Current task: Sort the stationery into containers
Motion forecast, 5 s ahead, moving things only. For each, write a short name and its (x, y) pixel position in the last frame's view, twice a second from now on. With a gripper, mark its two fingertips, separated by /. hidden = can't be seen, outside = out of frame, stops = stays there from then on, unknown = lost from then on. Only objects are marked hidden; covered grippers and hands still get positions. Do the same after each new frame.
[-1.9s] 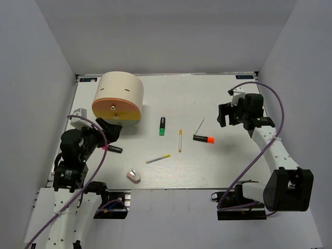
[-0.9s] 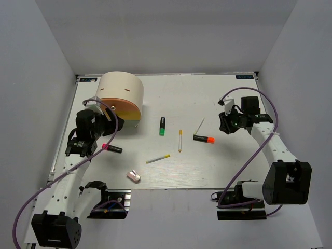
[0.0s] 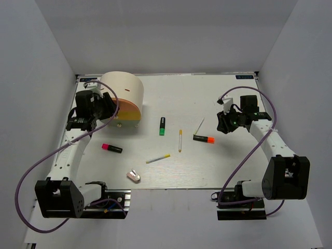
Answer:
green-capped black highlighter: (162, 126) (162, 126) (162, 126) (162, 126) (162, 126) (162, 126) (162, 126) (164, 126) (171, 126) (158, 96) (131, 91)
robot's left gripper: (109, 109)/(118, 107) (112, 107)/(116, 106) (112, 112)/(116, 112) (109, 120)/(121, 118) (106, 124)/(120, 122) (106, 141)/(118, 133) (105, 146)/(116, 136) (106, 148)/(116, 137) (107, 151)/(116, 139) stops
robot's right gripper: (218, 129)/(222, 126) (217, 129)/(222, 126) (217, 129)/(222, 126) (211, 130)/(218, 123) (191, 125)/(197, 120) (166, 126)/(177, 121) (157, 126)/(169, 123) (158, 125)/(168, 122) (169, 124)/(173, 123) (158, 94)/(161, 90) (128, 92)/(128, 87)

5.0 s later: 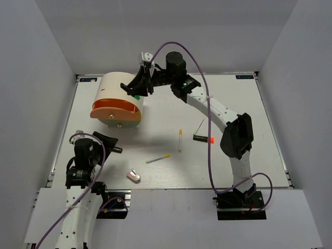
green-capped black highlighter: (130, 91) (118, 98) (117, 100) (118, 105) stops
pink-capped black highlighter: (112, 148) (112, 148) (112, 148) (112, 148) (112, 148) (112, 148) (112, 148) (112, 148) (112, 149) (111, 155) (115, 127)
robot's left gripper: (108, 152)/(116, 139) (108, 152)/(116, 140) (108, 152)/(116, 140) (110, 152)/(116, 139) (109, 153)/(115, 140) (110, 157)/(114, 147) (110, 151)/(114, 140) (110, 156)/(115, 145) (110, 153)/(114, 146) (110, 158)/(113, 153) (116, 131)/(119, 128)
robot's right gripper: (126, 92)/(126, 88) (114, 98)/(113, 93) (113, 102)/(113, 98) (114, 104)/(113, 98) (122, 96)/(121, 92) (161, 90)/(161, 89) (177, 103)/(178, 102) (182, 107)/(183, 105) (185, 109)/(186, 108) (187, 110)/(188, 108) (187, 113)/(188, 111)

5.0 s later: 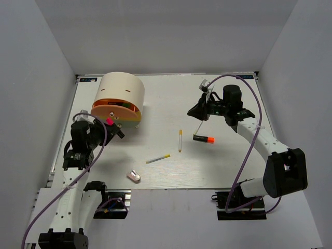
pink-capped black highlighter: (115, 128) (109, 88) (104, 82) (105, 91) (106, 95) hidden hidden hidden hidden hidden hidden
orange-capped black highlighter: (203, 139) (203, 139) (203, 139) (203, 139) (203, 139) (203, 139) (203, 139) (203, 139) (203, 139) (204, 142) (177, 120)
robot's left gripper: (116, 131)/(119, 128) (110, 91)/(113, 89) (105, 85)/(109, 83) (105, 94)/(109, 93) (105, 99)/(110, 98) (102, 99)/(114, 96) (98, 94)/(105, 92) (101, 124)/(111, 117) (106, 139)/(115, 130) (106, 142)/(115, 134) (109, 145)/(117, 136)
robot's right gripper: (187, 113)/(188, 111) (188, 115)/(189, 114) (189, 116)/(190, 114) (189, 116)/(190, 115) (190, 117)/(191, 116) (189, 120)/(192, 117) (195, 119)/(197, 117) (201, 134)/(205, 127) (199, 142)/(201, 135) (201, 141)/(202, 137) (178, 111)/(178, 107)

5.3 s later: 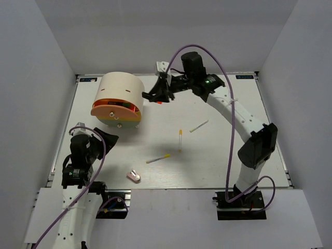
orange-capped black highlighter: (152, 98) (129, 96) (115, 94) (115, 97) (118, 97) (120, 101) (122, 105) (122, 105) hidden hidden hidden
robot's left gripper: (109, 145)/(117, 136) (109, 146)/(117, 138) (109, 148)/(117, 139) (109, 149)/(117, 140) (109, 149)/(117, 140) (109, 148)/(117, 139) (110, 142)/(116, 135) (112, 125)/(117, 120) (113, 117)/(119, 112) (113, 114)/(118, 109) (112, 112)/(118, 107)
robot's right gripper: (149, 100)/(148, 95) (113, 96)/(113, 91) (111, 94)/(110, 90) (111, 97)/(111, 92) (115, 96)/(115, 92) (116, 101)/(116, 95) (118, 103)/(118, 95) (150, 85)/(151, 82) (178, 107)/(180, 104) (183, 109)/(185, 105) (186, 111)/(188, 107)

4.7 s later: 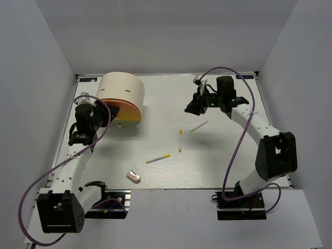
robot's left gripper: (112, 114)/(118, 108) (112, 112)/(118, 107) (113, 119)/(119, 114) (115, 122)/(122, 117) (116, 120)/(122, 116) (115, 118)/(120, 115) (116, 118)/(119, 116) (116, 121)/(119, 119) (114, 128)/(118, 126) (109, 132)/(120, 126) (109, 139)/(121, 133)
robot's right gripper: (185, 110)/(187, 107) (186, 111)/(188, 107) (187, 115)/(191, 109) (190, 114)/(191, 113) (192, 113)/(192, 113) (193, 113)/(193, 113) (193, 114)/(193, 114) (193, 116)/(195, 113) (191, 121)/(197, 111) (200, 126)/(200, 119) (203, 129)/(201, 121)

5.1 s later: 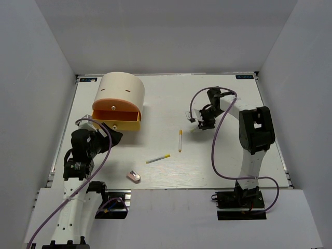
white pen with pale yellow tip: (199, 126) (199, 126) (199, 131) (171, 110) (130, 98) (115, 109) (120, 117) hidden hidden hidden hidden
robot's left gripper: (110, 140)/(121, 134) (110, 141)/(121, 135) (111, 141)/(122, 135) (112, 144)/(123, 139) (113, 148)/(123, 142) (112, 151)/(123, 145) (112, 151)/(123, 146) (120, 141)/(128, 139) (134, 128)/(140, 129) (161, 132)/(168, 137) (161, 149)/(170, 157)
robot's right gripper: (203, 130)/(200, 122) (202, 129)/(199, 125) (202, 133)/(201, 132) (173, 112)/(172, 110) (130, 99)/(130, 97) (116, 110)/(116, 108) (119, 113)/(119, 108) (128, 101)/(128, 101) (177, 108)/(181, 104) (191, 108)/(200, 103) (197, 111)/(206, 107)

